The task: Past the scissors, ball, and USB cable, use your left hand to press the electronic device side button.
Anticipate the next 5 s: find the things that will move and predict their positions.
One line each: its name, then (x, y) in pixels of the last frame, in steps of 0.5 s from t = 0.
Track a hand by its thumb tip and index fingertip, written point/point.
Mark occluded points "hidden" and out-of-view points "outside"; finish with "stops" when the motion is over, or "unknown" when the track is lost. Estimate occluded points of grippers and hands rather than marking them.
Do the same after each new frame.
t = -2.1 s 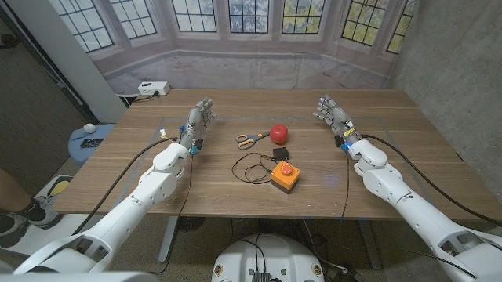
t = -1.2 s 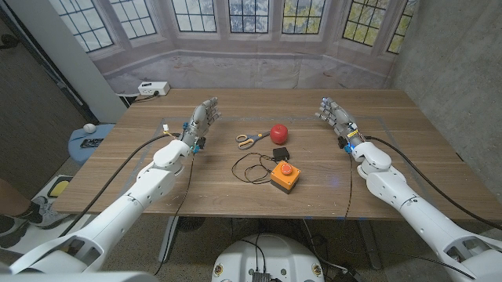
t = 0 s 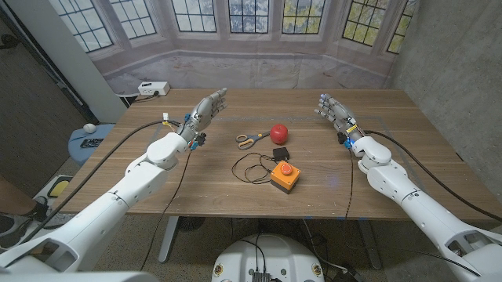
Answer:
left hand: (227, 106)/(227, 89) (230, 102)/(232, 86) (236, 102)/(242, 86) (245, 102)/(253, 91) (253, 104)/(262, 97) (258, 108)/(268, 105) (259, 115)/(276, 114) (258, 121)/(278, 122) (258, 125)/(277, 128) (259, 130)/(276, 134) (259, 135)/(274, 139)
right hand: (315, 110)/(322, 96) (317, 109)/(323, 94) (319, 107)/(326, 92) (323, 106)/(330, 91) (327, 106)/(334, 91) (332, 108)/(339, 93) (336, 110)/(343, 95) (339, 111)/(346, 96) (341, 112)/(349, 97) (342, 113)/(351, 98) (344, 113)/(353, 99)

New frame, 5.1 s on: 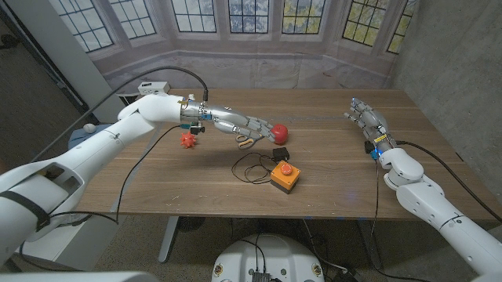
left hand: (259, 136)/(274, 140) (259, 139)/(274, 145) (258, 139)/(276, 149) (258, 139)/(277, 152) (258, 139)/(278, 155) (258, 139)/(279, 159) (264, 143)/(281, 161) (274, 152)/(284, 165) (279, 156)/(285, 166) stops
right hand: (344, 114)/(353, 99) (347, 115)/(355, 100) (350, 116)/(358, 102) (353, 117)/(362, 103) (355, 119)/(365, 105) (357, 120)/(367, 106) (360, 122)/(371, 109) (363, 124)/(374, 111) (364, 126)/(375, 113) stops

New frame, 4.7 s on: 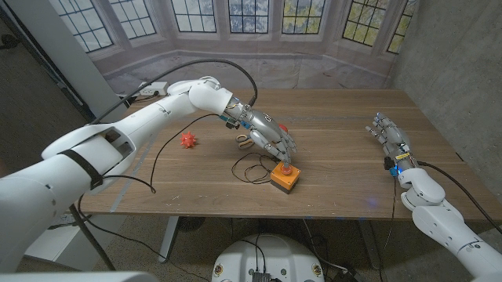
left hand: (282, 158)/(286, 168) (282, 159)/(286, 168) (282, 160)/(286, 170) (282, 162)/(286, 171) (282, 163)/(286, 172) (281, 163)/(285, 171) (278, 160)/(282, 169) (278, 157)/(283, 166) (280, 154)/(285, 161) (280, 148)/(286, 155) (279, 142)/(287, 147)
right hand: (366, 128)/(377, 114) (365, 128)/(377, 115) (365, 130)/(377, 117) (365, 131)/(376, 119) (364, 132)/(375, 120) (363, 131)/(374, 118) (361, 129)/(372, 116) (360, 128)/(371, 115) (358, 127)/(368, 114) (356, 127)/(366, 113) (353, 126)/(363, 112)

